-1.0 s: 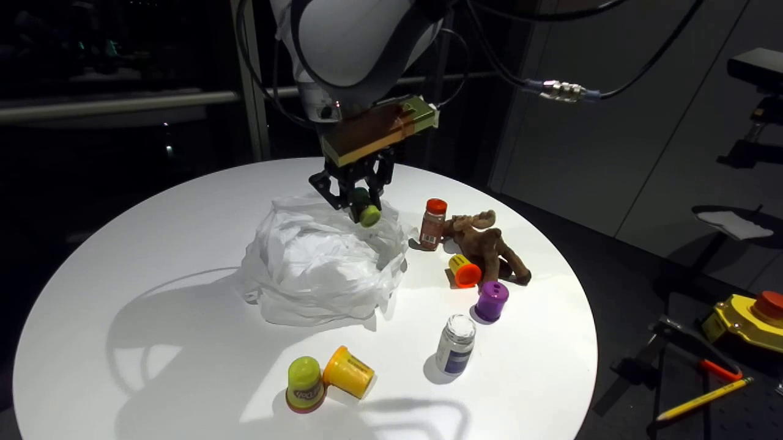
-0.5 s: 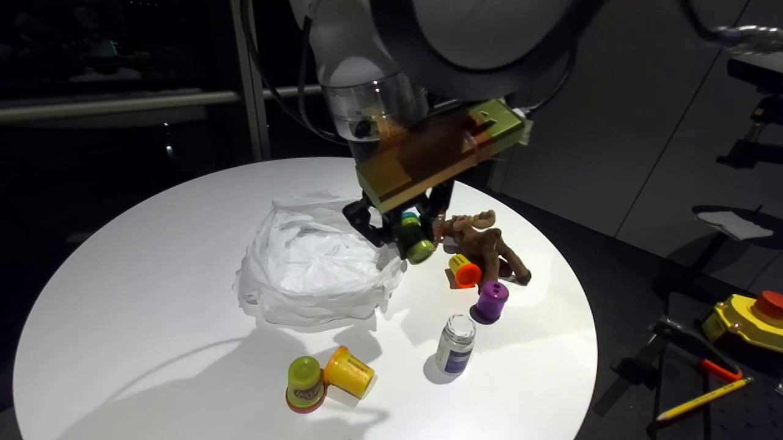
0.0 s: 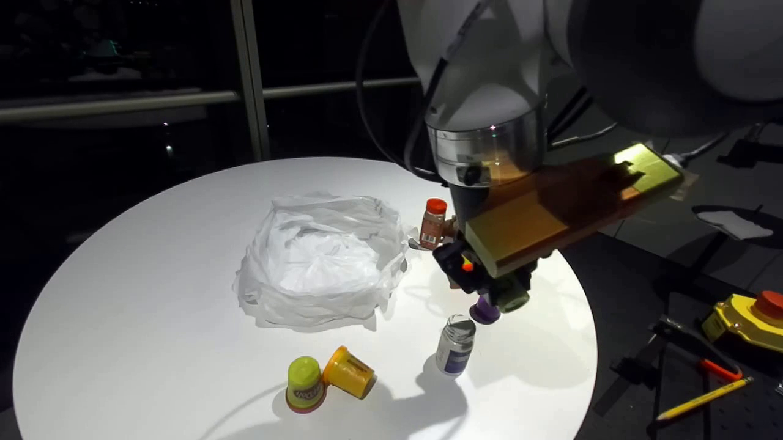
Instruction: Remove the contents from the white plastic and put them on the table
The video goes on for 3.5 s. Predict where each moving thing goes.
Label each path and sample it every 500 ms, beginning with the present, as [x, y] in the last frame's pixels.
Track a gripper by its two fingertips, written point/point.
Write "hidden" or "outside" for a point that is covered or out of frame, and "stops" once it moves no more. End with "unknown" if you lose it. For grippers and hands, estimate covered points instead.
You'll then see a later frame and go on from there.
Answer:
green Play-Doh tub with teal lid: [507, 288] [520, 317] [507, 329] [495, 332] [486, 329] [478, 327] stops
white pill bottle: [455, 345] [455, 345] [451, 344] [444, 341] [435, 337] [426, 333] stops
gripper: [520, 284]/[491, 298] [535, 314]/[508, 326] [526, 332]/[502, 345] [508, 316]/[469, 335] [502, 289]/[451, 309] [486, 213]/[434, 234] [498, 138]/[441, 160] [510, 118]/[458, 143]

